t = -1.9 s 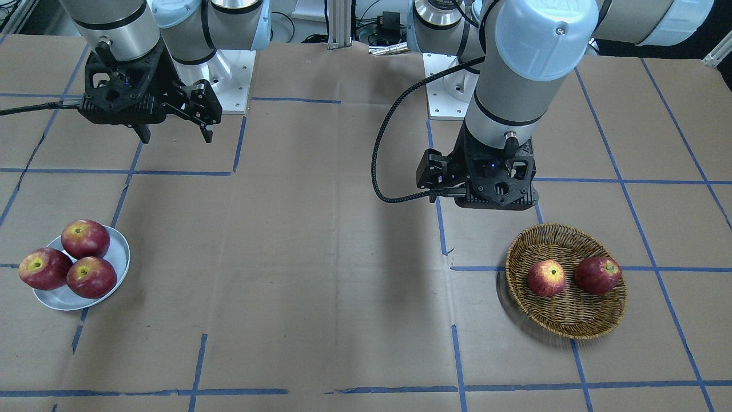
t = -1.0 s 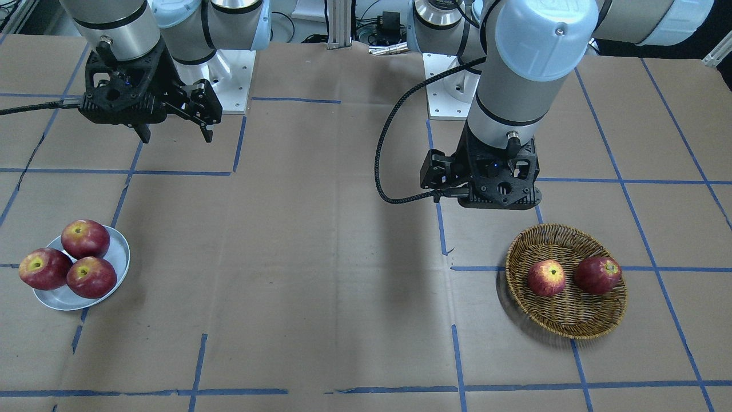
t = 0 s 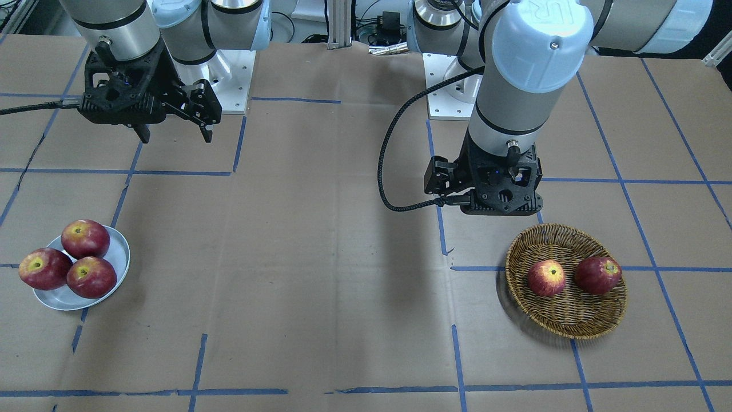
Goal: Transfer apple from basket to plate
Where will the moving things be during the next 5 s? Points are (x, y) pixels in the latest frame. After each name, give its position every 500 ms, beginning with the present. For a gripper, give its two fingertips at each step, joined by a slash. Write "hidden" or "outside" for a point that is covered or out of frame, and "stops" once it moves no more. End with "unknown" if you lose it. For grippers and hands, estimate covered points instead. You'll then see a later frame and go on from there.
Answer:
red-yellow apple: (547, 278) (547, 278) (547, 278) (547, 278) (548, 279) (557, 282) (524, 281) (447, 275) (370, 269) (342, 268) (333, 269)
robot's left gripper: (517, 212)/(463, 211) (583, 246)/(537, 251) (590, 266)/(550, 272) (576, 275)/(539, 280) (563, 274)/(527, 279) (555, 276)/(532, 279) (571, 278)/(546, 280) (443, 260)/(418, 255) (363, 260)/(340, 257) (347, 265)/(324, 262) (348, 265)/(317, 261)

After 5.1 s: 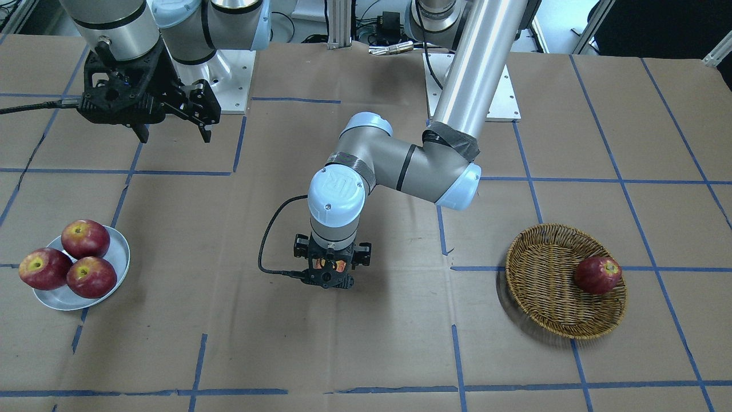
red-yellow apple: (331, 269) (331, 269) (331, 269) (331, 269) (331, 269) (331, 269) (331, 269) (331, 269) (331, 269) (331, 269) (313, 266)
robot's left gripper: (351, 265)/(315, 260) (369, 264)/(322, 260) (465, 232)/(408, 229) (494, 178)/(435, 169) (492, 158)/(436, 150) (491, 160)/(436, 152) (491, 164)/(436, 156) (491, 174)/(436, 167) (494, 179)/(439, 173) stops
robot's right gripper: (206, 139)/(149, 139) (206, 139)/(150, 139) (207, 138)/(150, 139) (209, 144)/(152, 144) (246, 171)/(190, 170) (314, 213)/(263, 211) (343, 247)/(297, 245) (354, 265)/(312, 264) (354, 267)/(313, 266) (348, 267)/(313, 266) (339, 266)/(314, 265)

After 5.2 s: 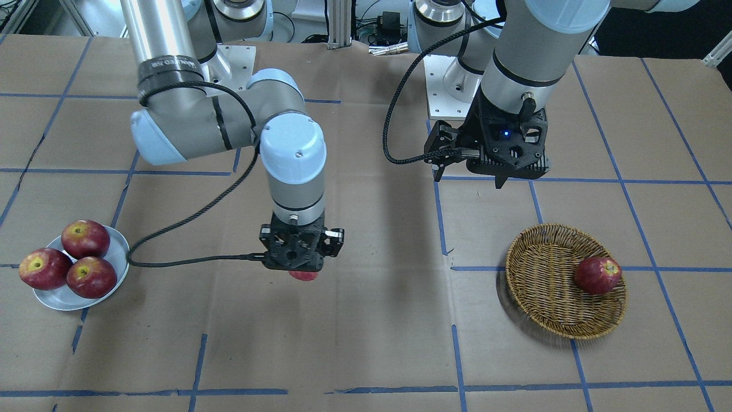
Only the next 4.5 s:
red-yellow apple: (303, 264) (216, 255) (97, 248) (61, 243) (49, 240) (54, 245) (57, 248) stops
robot's right gripper: (319, 260)/(292, 258) (199, 248)/(167, 248) (81, 239)/(48, 239) (62, 232)/(31, 234) (71, 238)/(42, 240) (74, 244)/(43, 245) (77, 245)/(38, 248) (69, 234)/(14, 238) (122, 193)/(64, 193) (191, 157)/(134, 158)

